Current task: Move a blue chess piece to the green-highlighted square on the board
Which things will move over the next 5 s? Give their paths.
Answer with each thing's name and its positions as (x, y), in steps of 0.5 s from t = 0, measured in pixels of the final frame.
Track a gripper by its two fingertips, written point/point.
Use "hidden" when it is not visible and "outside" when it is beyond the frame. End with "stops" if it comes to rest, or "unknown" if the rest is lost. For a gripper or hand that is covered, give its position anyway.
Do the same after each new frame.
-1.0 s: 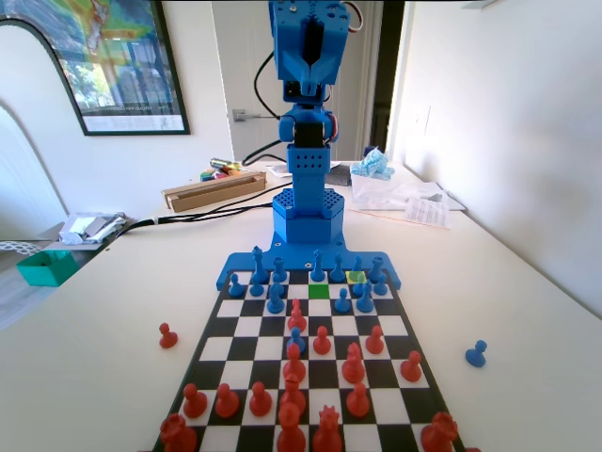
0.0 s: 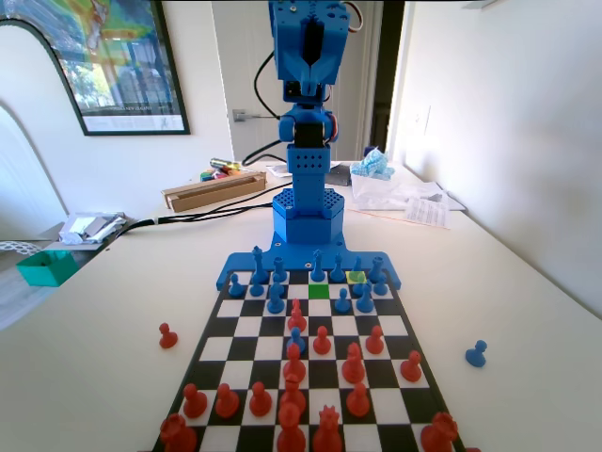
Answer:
gripper: (300, 120)/(300, 120) (300, 120)/(300, 120) (302, 120)/(302, 120) (325, 121)/(325, 121) (362, 197)/(362, 197) (363, 256)/(363, 256) (357, 262)/(367, 263) (349, 266)/(360, 267) (349, 273)/(361, 274) (347, 278)/(358, 279) (347, 278)/(348, 278)

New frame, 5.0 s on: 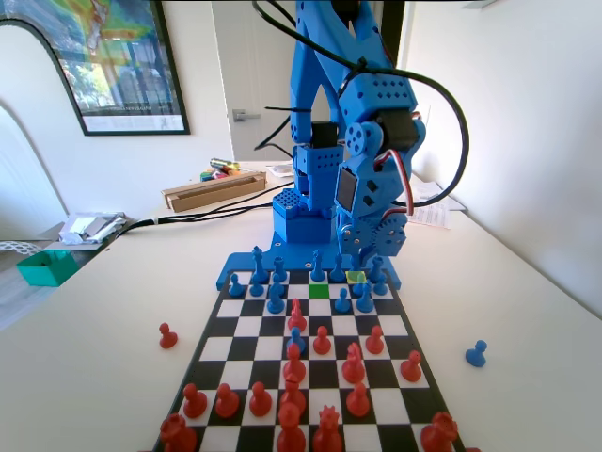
blue chess piece: (357, 271) (361, 263) (357, 257) (337, 269) (321, 279) (319, 283) stops
gripper: (347, 278)/(348, 278) (348, 276)/(349, 276) (348, 263)/(350, 263) (322, 277)/(323, 277) (313, 291)/(315, 291) (313, 291)/(315, 291) (311, 291)/(328, 295) (320, 280)/(337, 284) (332, 198)/(348, 198) (324, 125)/(332, 125) (320, 144)/(320, 144)

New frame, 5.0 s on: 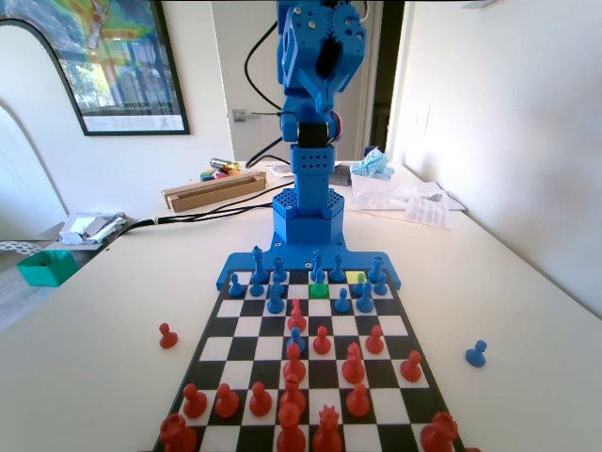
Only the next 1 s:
gripper: (320, 144)/(320, 144) (316, 130)/(316, 130) (305, 123)/(305, 123)

